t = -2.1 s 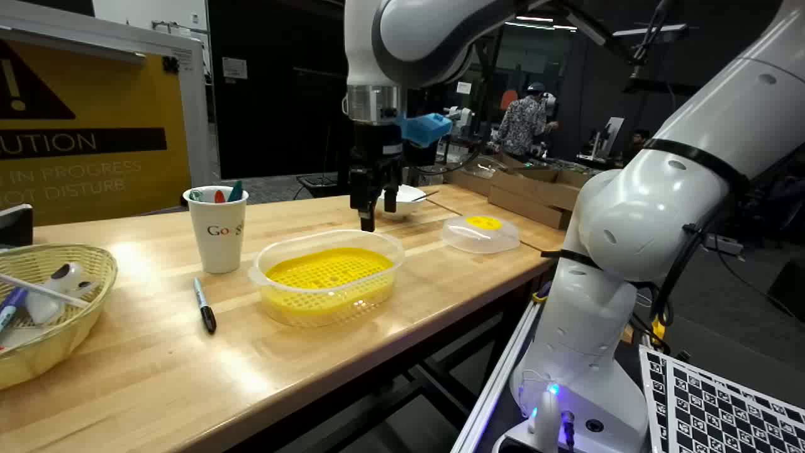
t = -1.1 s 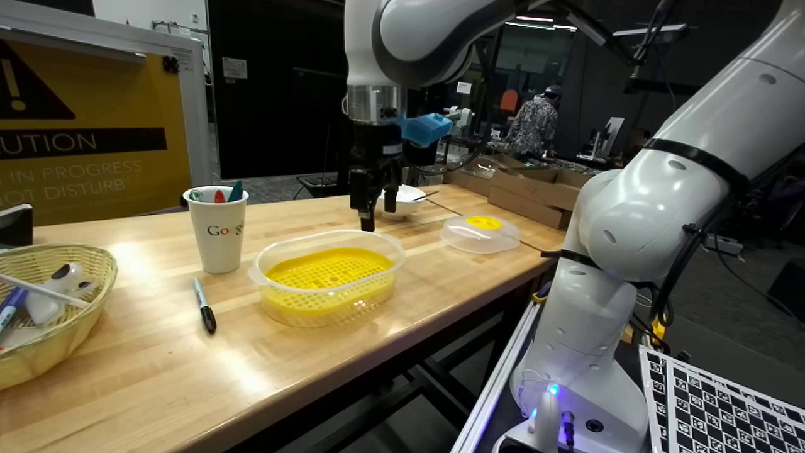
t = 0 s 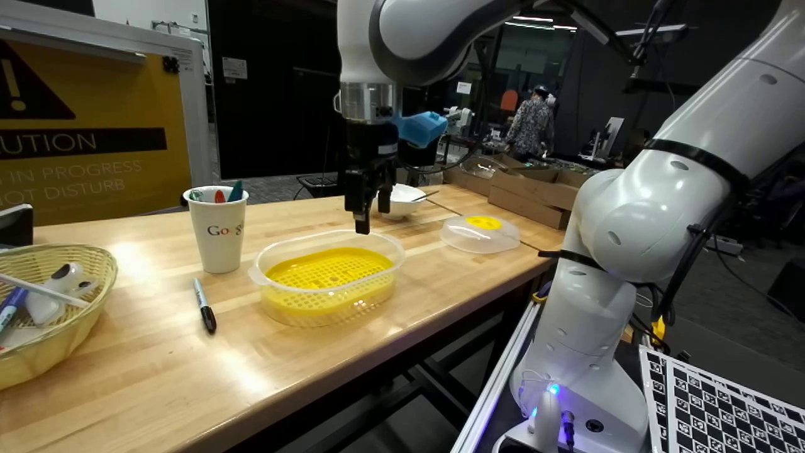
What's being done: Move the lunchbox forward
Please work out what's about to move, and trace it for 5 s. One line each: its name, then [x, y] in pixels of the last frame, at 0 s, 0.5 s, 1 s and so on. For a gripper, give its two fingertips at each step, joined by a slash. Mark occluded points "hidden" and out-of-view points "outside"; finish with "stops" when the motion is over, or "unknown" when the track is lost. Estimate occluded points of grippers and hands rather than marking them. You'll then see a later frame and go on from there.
gripper: [383, 213]/[364, 233] [361, 208]/[344, 230] [362, 220]/[345, 242] [367, 234]/[344, 260] [351, 226]/[321, 252] [344, 234]/[310, 264] [348, 248]/[317, 283] [359, 259]/[337, 300] [356, 256]/[340, 299] [355, 257]/[342, 301] [350, 264]/[342, 308]

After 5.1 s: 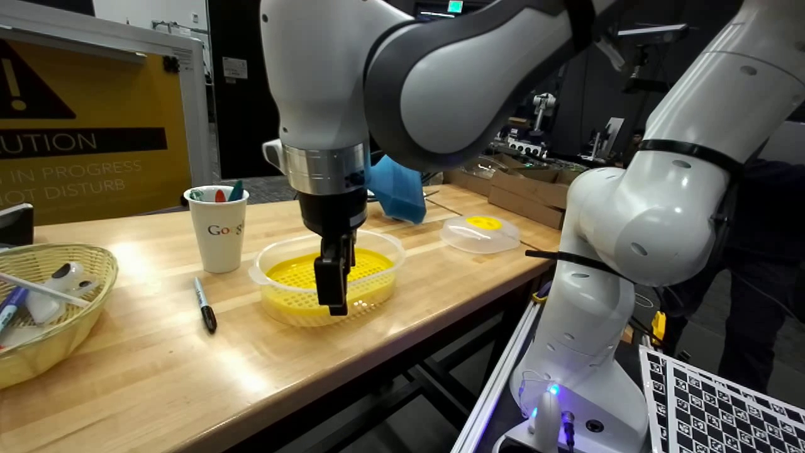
clear and yellow lunchbox: [328, 277] [328, 277] [328, 277] [329, 277] [345, 273] [346, 269] [344, 257] [339, 245] [329, 233] [311, 213] [309, 209]
gripper: [347, 267]/[339, 311] [338, 272]/[332, 315] [334, 276]/[327, 317] [327, 286]/[322, 307] [321, 290]/[319, 294] [321, 285]/[320, 289] [314, 265]/[312, 269] [308, 245]/[306, 248] [297, 235]/[294, 238] [272, 208]/[269, 210] [266, 202]/[263, 204]

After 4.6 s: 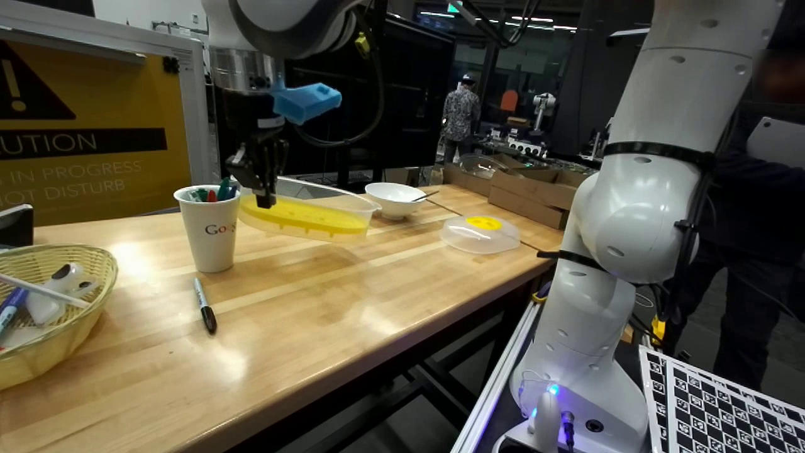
clear and yellow lunchbox: [307, 209] [309, 209] [316, 203] [308, 195] [297, 201] [290, 215] stops
gripper: [269, 204]/[266, 207] [268, 203]/[265, 205] [279, 196]/[276, 197] [268, 185]/[265, 187] [257, 192]/[253, 194] [247, 195]/[243, 197] [250, 184]/[227, 193] [256, 174]/[217, 186] [257, 171]/[217, 183] [258, 169]/[217, 179] [276, 161]/[237, 170]

